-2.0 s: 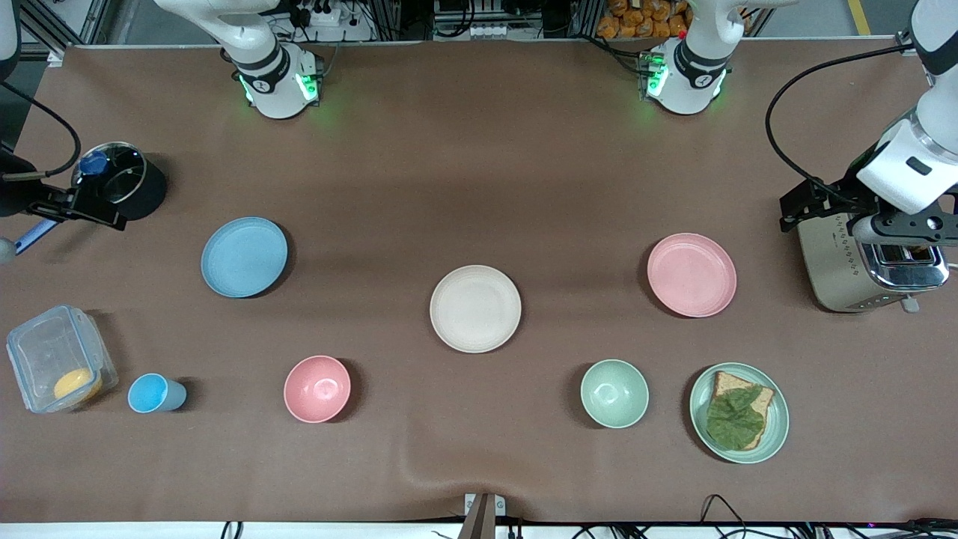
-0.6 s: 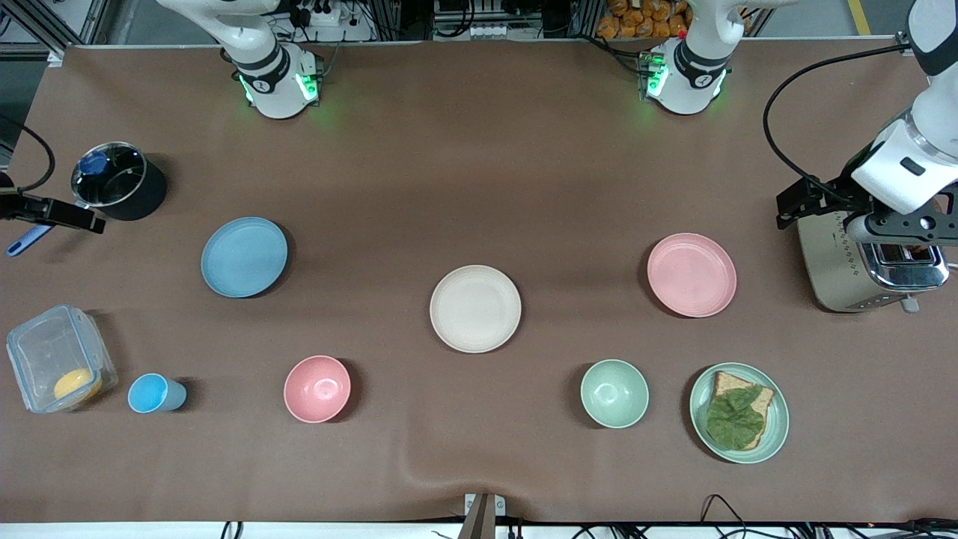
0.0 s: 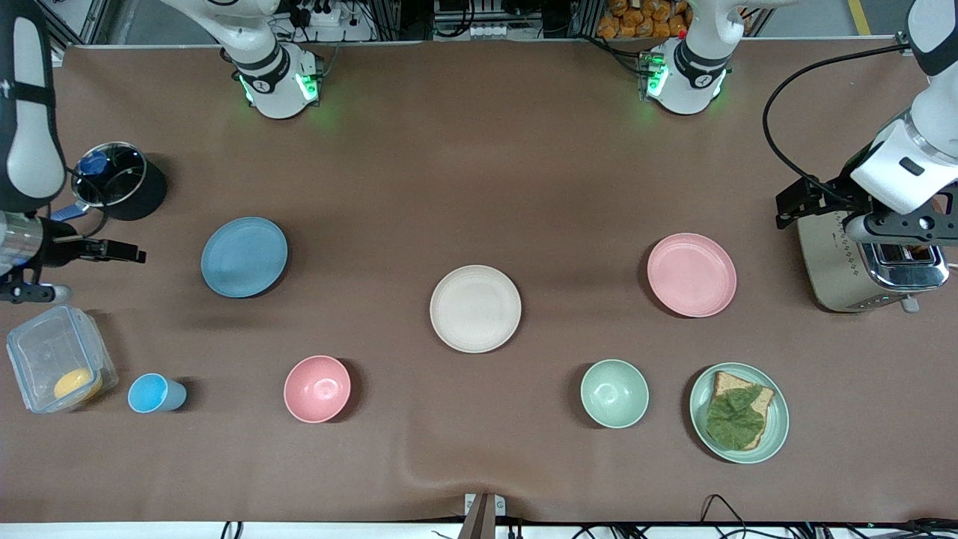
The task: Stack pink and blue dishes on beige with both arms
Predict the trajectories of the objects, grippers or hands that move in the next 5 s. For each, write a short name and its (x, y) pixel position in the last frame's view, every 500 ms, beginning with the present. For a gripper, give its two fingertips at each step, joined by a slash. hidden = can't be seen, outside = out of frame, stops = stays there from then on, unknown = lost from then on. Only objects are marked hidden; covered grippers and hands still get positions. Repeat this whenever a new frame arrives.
pink plate: (692, 275) (692, 275) (692, 275) (692, 275) (692, 275) (692, 275) (692, 275) (692, 275) (688, 275) (683, 273) (587, 278)
robot's left gripper: (780, 224)/(841, 228) (779, 224)/(840, 228) (780, 224)/(840, 228) (780, 224)/(840, 228) (750, 233)/(803, 236) (712, 273)/(755, 277) (715, 267)/(753, 274) (714, 265)/(746, 274) (721, 269)/(729, 271) (725, 283)/(727, 283) (629, 284)/(631, 284)
robot's right gripper: (101, 256)/(143, 258) (153, 260)/(187, 257) (184, 261)/(213, 256) (199, 259)/(220, 253) (213, 254)/(214, 253) (206, 255)/(207, 254) (194, 257)/(195, 256) stops

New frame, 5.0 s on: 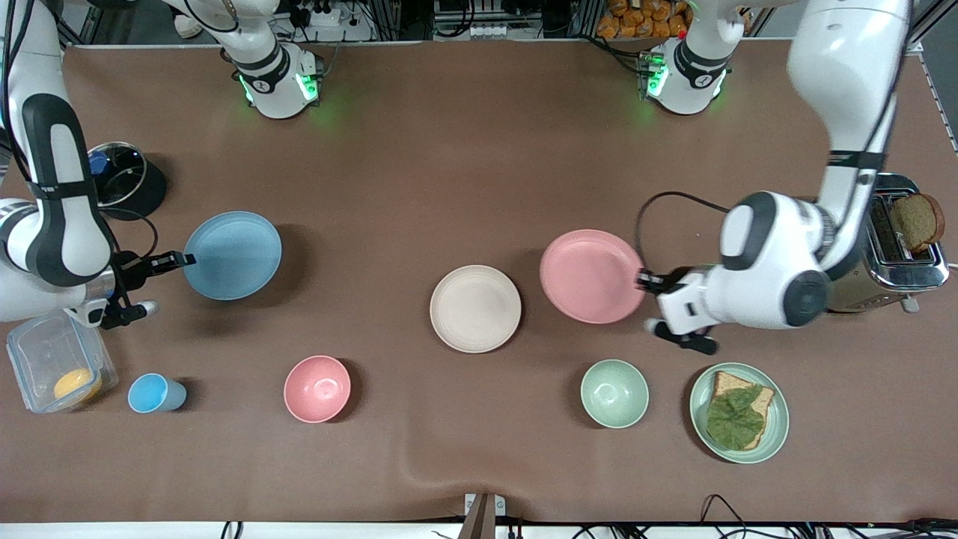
blue plate: (232, 255) (239, 260) (259, 262) (288, 266) (351, 271) (394, 282) (436, 293) (468, 302) stops
pink plate: (593, 277) (492, 288) (467, 294) (474, 307) (474, 307) (474, 307) (474, 307) (474, 307) hidden hidden hidden
robot's left gripper: (637, 284)/(638, 285) (535, 294)/(537, 295) (509, 298)/(513, 300) (524, 316)/(554, 329) (645, 309)/(695, 325) (744, 270)/(804, 278) (804, 239)/(864, 240) (798, 241)/(857, 242) stops
robot's right gripper: (191, 259)/(192, 258) (196, 262)/(197, 262) (217, 263)/(219, 262) (242, 264)/(244, 263) (310, 264)/(311, 264) (382, 274)/(384, 274) (425, 278)/(427, 279) (424, 285)/(433, 286) (391, 295)/(425, 301) (258, 299)/(295, 308) (155, 294)/(195, 298)

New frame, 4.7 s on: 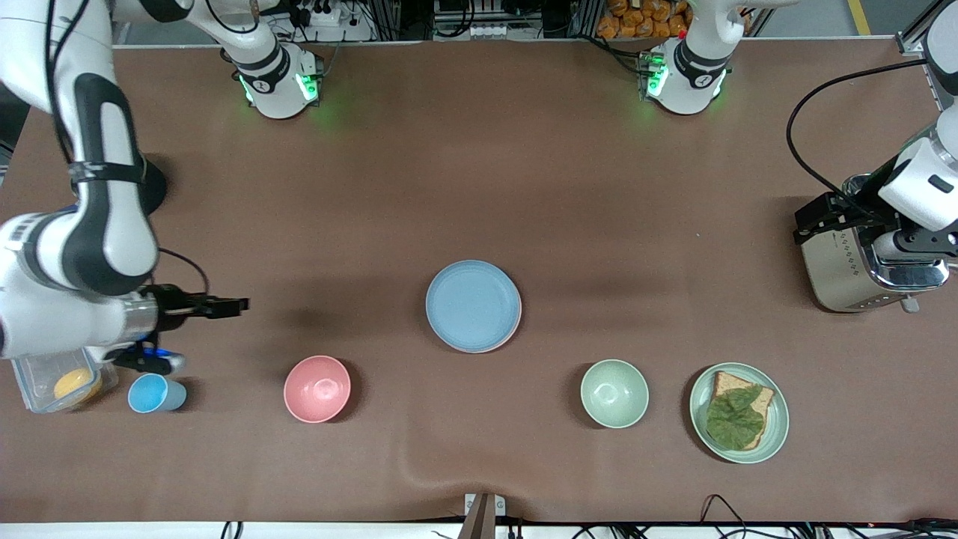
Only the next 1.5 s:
robot's right gripper: (210, 297)/(247, 303) (127, 284)/(172, 287) (72, 215)/(126, 216) (76, 206)/(132, 209)

